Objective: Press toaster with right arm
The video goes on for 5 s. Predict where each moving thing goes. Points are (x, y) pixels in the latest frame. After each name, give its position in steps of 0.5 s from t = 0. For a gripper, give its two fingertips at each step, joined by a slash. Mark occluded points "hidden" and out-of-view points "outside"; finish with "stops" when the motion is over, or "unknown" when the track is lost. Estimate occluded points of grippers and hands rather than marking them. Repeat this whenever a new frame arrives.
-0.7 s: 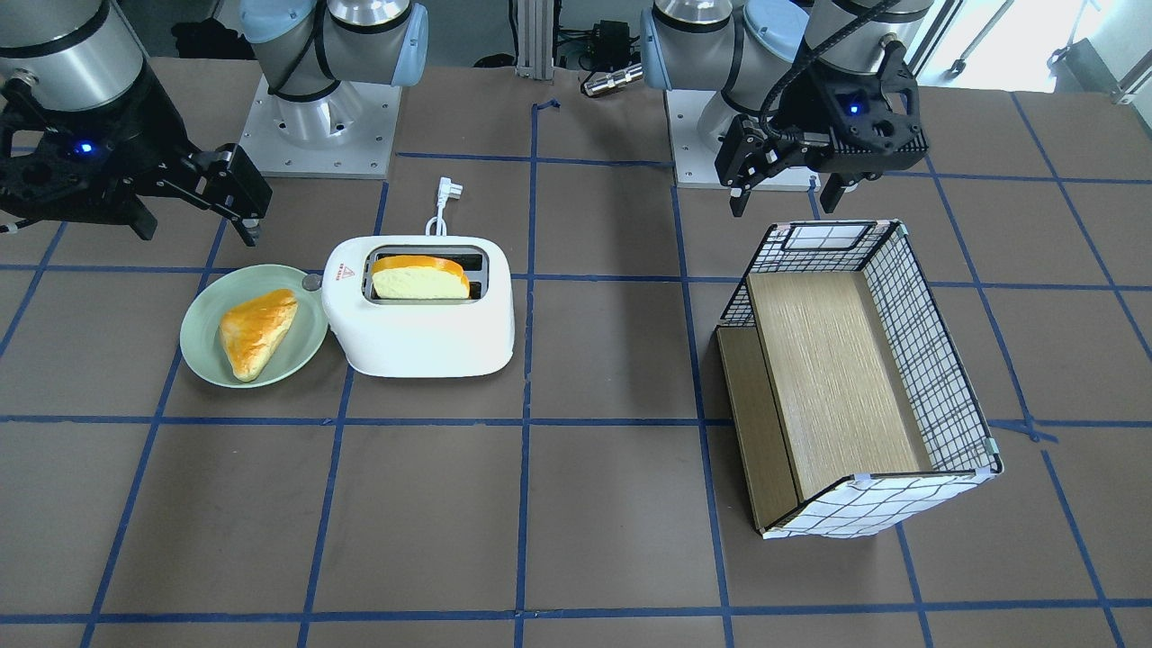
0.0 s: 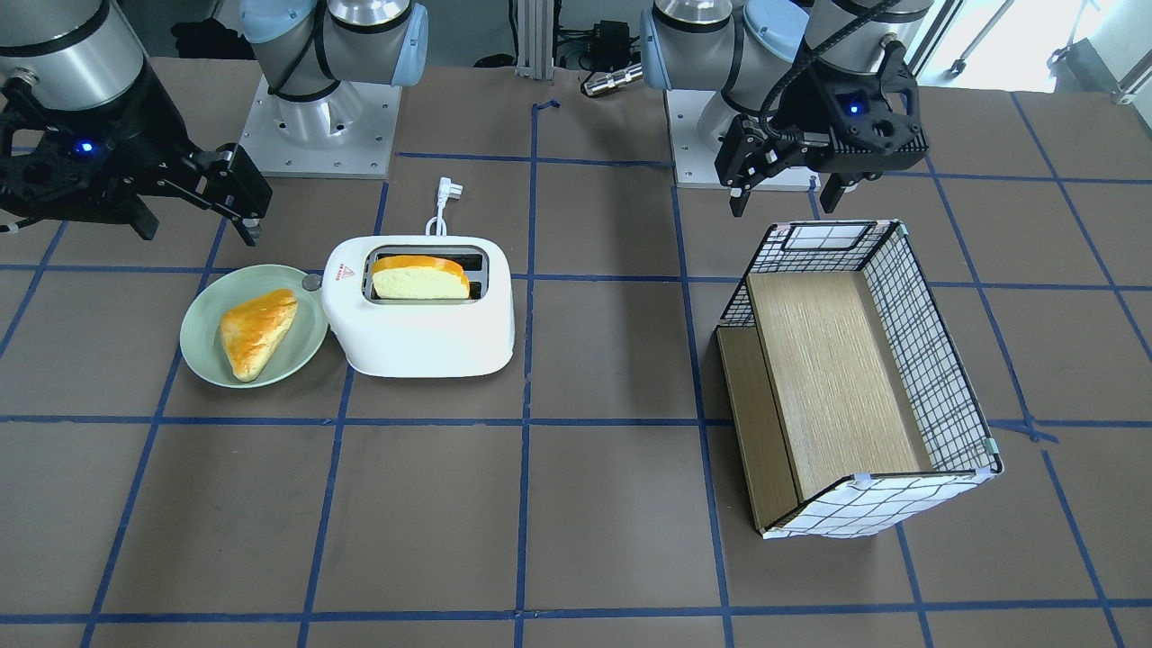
robot's right gripper: (251, 240)/(156, 233) (242, 242)/(171, 237) (246, 240)/(245, 240) (259, 245)/(258, 245) (270, 263)/(270, 263) (302, 266)/(302, 266) (309, 273)/(309, 274) (313, 279)/(313, 279) (315, 289)/(315, 290) (317, 297)/(316, 297) (318, 300)/(318, 301)

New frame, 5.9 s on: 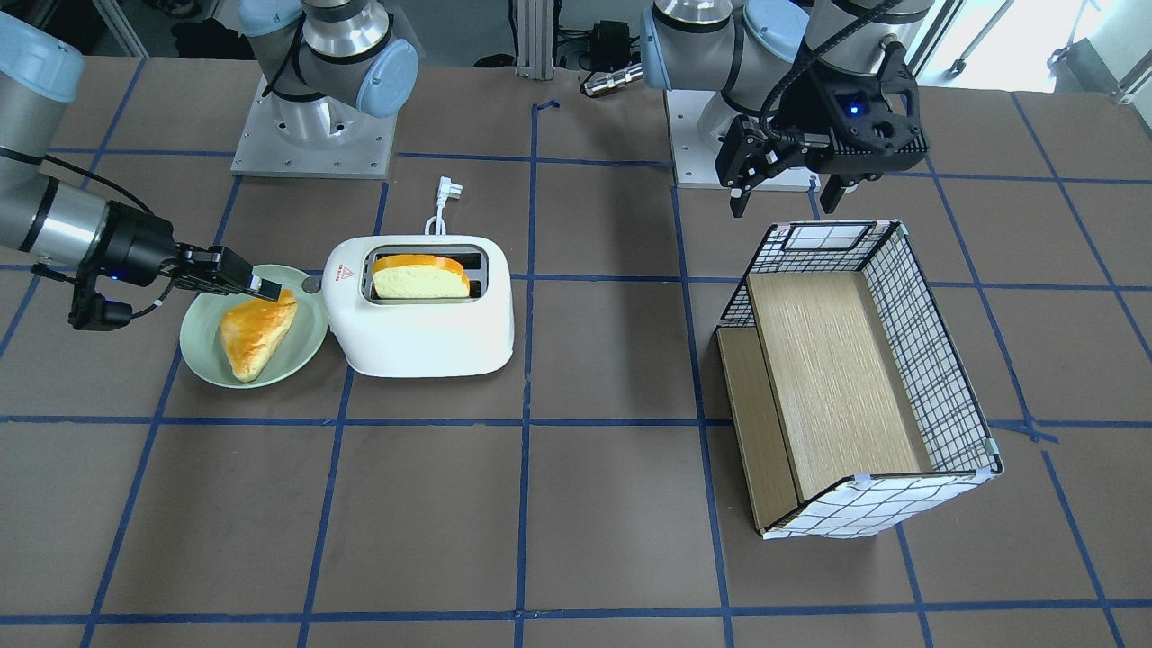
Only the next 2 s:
robot's right gripper: (277, 295)/(276, 295) (218, 275)/(217, 275) (248, 250)/(248, 250) (276, 261)/(273, 260) (278, 287)/(213, 273)

